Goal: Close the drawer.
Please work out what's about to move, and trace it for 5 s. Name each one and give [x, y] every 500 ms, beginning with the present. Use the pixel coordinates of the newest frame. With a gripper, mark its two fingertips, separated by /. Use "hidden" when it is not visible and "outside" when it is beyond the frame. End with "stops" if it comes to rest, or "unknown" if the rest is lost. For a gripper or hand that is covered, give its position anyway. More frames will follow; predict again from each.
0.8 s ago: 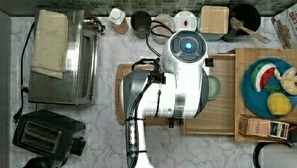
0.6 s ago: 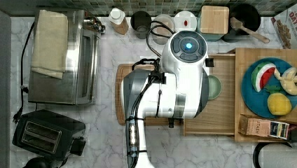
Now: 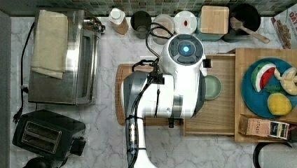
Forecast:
wooden drawer with black handle: [209, 94] [209, 94] [209, 94] [209, 94] [209, 94] [211, 94] [219, 94] [234, 94] [248, 94] [257, 94] [258, 94]
small green bowl: [209, 87] [209, 87] [209, 87] [209, 87] [209, 87] [210, 87] [217, 87] hidden hidden hidden hidden
gripper: [168, 78]/[165, 75] [163, 77]/[160, 75] [142, 80]/[138, 79] [140, 87]/[137, 87] [150, 88]/[146, 88] [160, 89]/[156, 89] [180, 89]/[176, 90] [194, 91]/[190, 92] [209, 91]/[206, 91] [221, 91]/[217, 92] [221, 91]/[217, 92]

